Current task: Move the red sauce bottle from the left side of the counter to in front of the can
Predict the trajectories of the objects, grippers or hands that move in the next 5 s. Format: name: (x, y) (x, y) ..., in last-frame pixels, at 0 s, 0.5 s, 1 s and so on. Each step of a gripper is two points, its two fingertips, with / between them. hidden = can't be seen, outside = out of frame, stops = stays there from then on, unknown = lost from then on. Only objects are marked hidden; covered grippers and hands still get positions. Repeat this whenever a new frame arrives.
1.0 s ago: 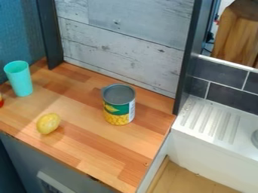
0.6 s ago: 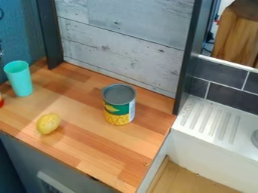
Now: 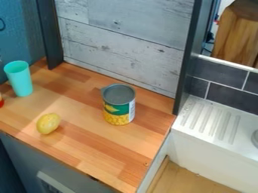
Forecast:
red sauce bottle: (1, 100) (1, 100) (2, 96) (6, 87) (49, 101) (99, 133) (104, 137) (104, 137) (106, 136) stops
black robot gripper: outside outside outside outside (39, 84)/(29, 79) (92, 118)/(82, 112) (99, 126)/(88, 119) (100, 126)/(86, 117) (98, 117)/(75, 102) (62, 98)/(38, 85) (25, 78)/(1, 68)

